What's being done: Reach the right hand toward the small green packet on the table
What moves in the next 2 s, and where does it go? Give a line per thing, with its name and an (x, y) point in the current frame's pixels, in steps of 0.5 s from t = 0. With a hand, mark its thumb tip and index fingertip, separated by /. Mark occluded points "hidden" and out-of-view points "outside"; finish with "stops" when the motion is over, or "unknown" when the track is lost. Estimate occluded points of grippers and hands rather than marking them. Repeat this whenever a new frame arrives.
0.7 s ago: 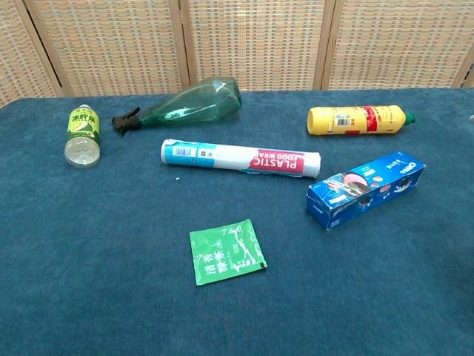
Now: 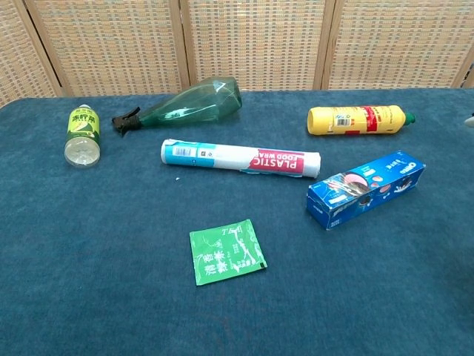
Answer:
right robot hand: (473, 205)/(466, 123) (455, 200)/(410, 85) (354, 237)/(296, 151) (292, 266)/(240, 213) (273, 285)/(224, 245)

